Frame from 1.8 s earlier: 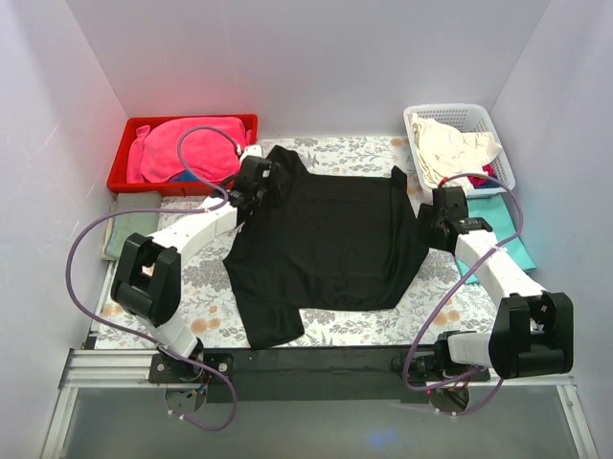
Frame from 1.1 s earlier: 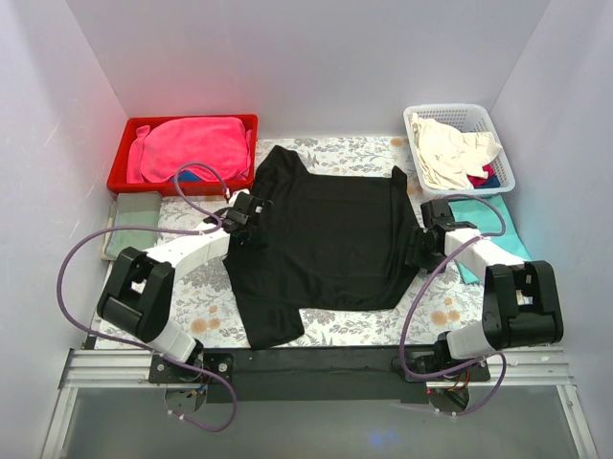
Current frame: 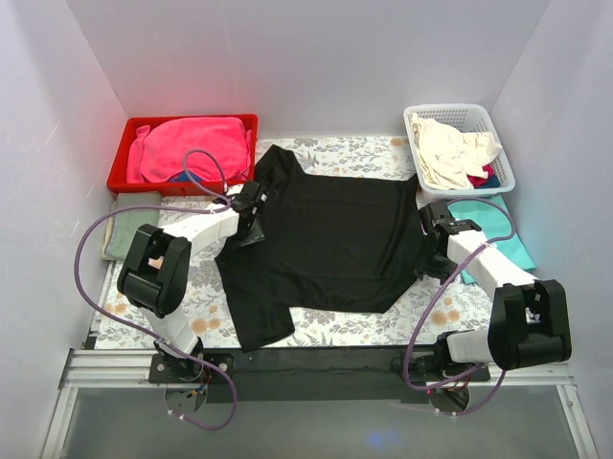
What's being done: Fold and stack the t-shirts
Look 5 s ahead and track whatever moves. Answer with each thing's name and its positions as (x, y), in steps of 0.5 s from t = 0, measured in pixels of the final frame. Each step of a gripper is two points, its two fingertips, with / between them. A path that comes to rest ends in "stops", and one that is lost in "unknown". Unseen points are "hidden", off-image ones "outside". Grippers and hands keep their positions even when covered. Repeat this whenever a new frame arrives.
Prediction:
robot's left gripper: (248, 246)/(254, 238) (265, 206)/(272, 197) (266, 211)/(272, 202) (265, 213)/(272, 204) (264, 214)/(271, 205) (262, 217)/(269, 208) (261, 220)/(268, 211) (257, 222)/(264, 213) (243, 225)/(251, 215) (246, 260)/(253, 251) (234, 311)/(242, 299)
robot's right gripper: (423, 278)/(441, 282) (404, 283)/(416, 287) (403, 273)/(403, 273) (387, 244)/(387, 244) (375, 225)/(388, 226) (390, 246)/(403, 247) (391, 252)/(402, 253) (400, 254)/(400, 254) (426, 298)/(426, 298) (436, 305)/(436, 305) (436, 304)/(436, 304)

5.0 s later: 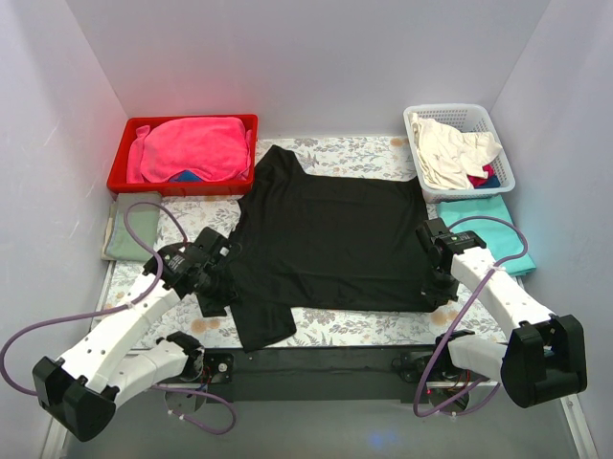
robot's left gripper: (234, 313)/(242, 301) (238, 332)/(244, 321) (244, 339)/(249, 331) (245, 339)/(245, 337) (249, 330)/(252, 326) (248, 330)/(251, 325) (251, 324)/(254, 319) (249, 328)/(253, 321) (246, 340)/(250, 333) (247, 341)/(250, 337) (255, 325)/(255, 325)

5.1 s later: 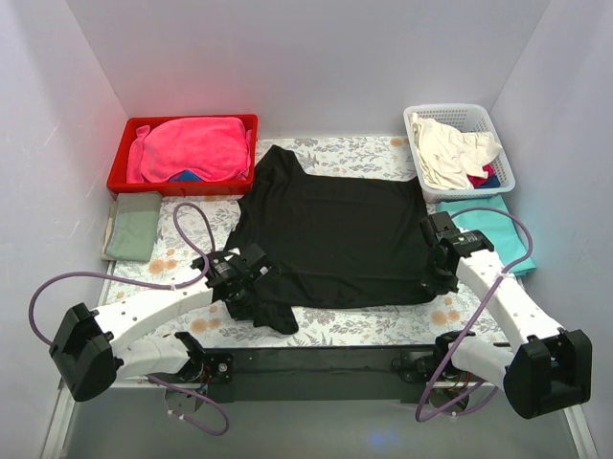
black t-shirt: (326, 242) (328, 232) (329, 230) (327, 226) (326, 224) (325, 220) (325, 220) (325, 220) (325, 220) (325, 220) (323, 226)
robot's left gripper: (257, 312)/(257, 312) (244, 274)/(244, 274) (235, 252)/(235, 252) (243, 244)/(243, 244) (246, 219)/(246, 219) (252, 214)/(252, 214) (251, 216)/(251, 216) (257, 200)/(258, 197) (249, 218)/(250, 215) (248, 248)/(249, 247) (242, 270)/(243, 269)
robot's right gripper: (434, 291)/(434, 291) (438, 272)/(438, 272) (435, 289)/(435, 289) (434, 285)/(434, 285) (431, 259)/(431, 259) (433, 236)/(433, 236) (426, 239)/(426, 239) (419, 225)/(430, 228) (406, 235)/(417, 237) (386, 250)/(396, 251) (382, 267)/(390, 268)

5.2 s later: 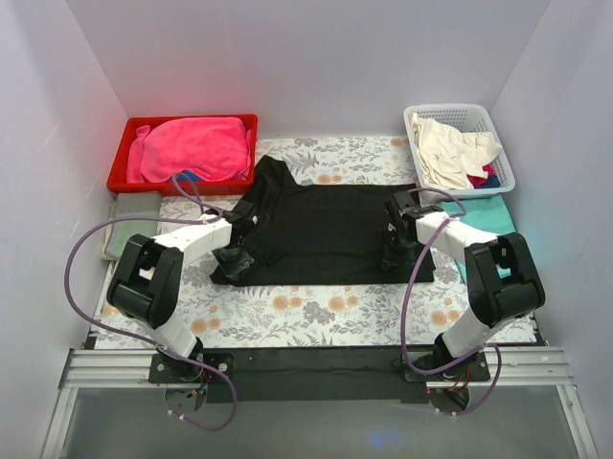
black t-shirt: (322, 229) (330, 251) (332, 257) stops
robot's left gripper: (239, 278)/(240, 277) (224, 303)/(224, 302) (233, 260)/(233, 259) (254, 260)/(256, 256) (253, 267)/(255, 263) (254, 262)/(254, 262) (256, 248)/(256, 248) (263, 234)/(263, 234) (259, 243)/(262, 239) (254, 253)/(256, 248) (257, 254)/(258, 252)
robot's right gripper: (383, 272)/(391, 272) (397, 304)/(405, 305) (367, 265)/(375, 264) (322, 273)/(330, 269) (323, 272)/(331, 268) (324, 270)/(332, 267) (326, 270)/(333, 266) (325, 271)/(333, 267) (319, 274)/(326, 270) stops

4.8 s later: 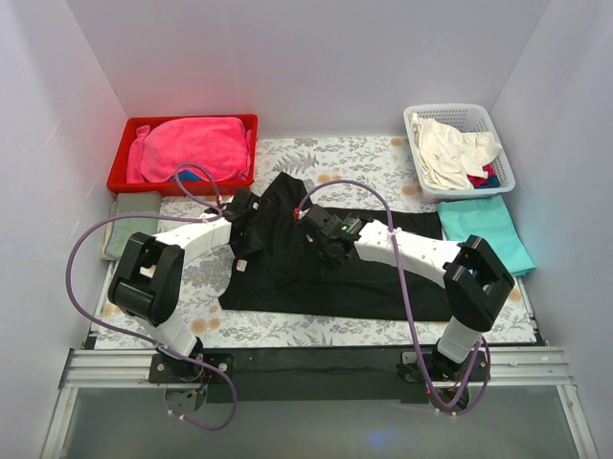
robot's left gripper: (255, 255)/(258, 250) (258, 248)/(258, 248) (258, 244)/(259, 242) (261, 243)/(261, 243) (274, 236)/(275, 233) (257, 236)/(263, 226) (239, 285)/(245, 275) (234, 297)/(239, 287) (233, 299)/(238, 289) (233, 298)/(239, 287) (232, 275)/(235, 263)
robot's right gripper: (320, 273)/(328, 268) (322, 273)/(329, 269) (323, 273)/(330, 268) (324, 272)/(331, 268) (326, 271)/(333, 267) (307, 266)/(314, 261) (287, 270)/(293, 263) (284, 279)/(290, 271) (287, 275)/(290, 271) (290, 268)/(291, 267) (276, 267)/(279, 263)

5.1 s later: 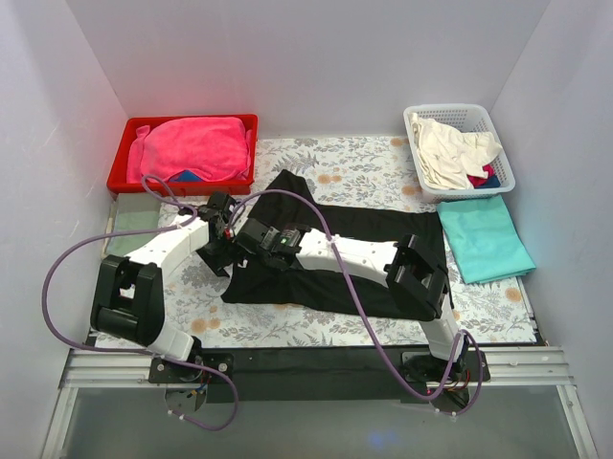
robot's left gripper: (234, 273)/(237, 261) (242, 287)/(244, 276) (227, 291)/(227, 279) (221, 268)/(221, 255) (215, 266)/(215, 253) (217, 266)/(217, 253) (219, 267)/(219, 254) (227, 261)/(228, 249) (245, 268)/(248, 256) (246, 282)/(251, 269) (235, 295)/(240, 283)
robot's right gripper: (274, 265)/(277, 261) (275, 266)/(278, 261) (274, 269)/(277, 263) (274, 274)/(278, 269) (279, 271)/(279, 271) (288, 256)/(288, 256) (315, 230)/(315, 230) (305, 238)/(323, 221) (312, 233)/(332, 218) (342, 237)/(364, 227) (355, 252)/(379, 243)

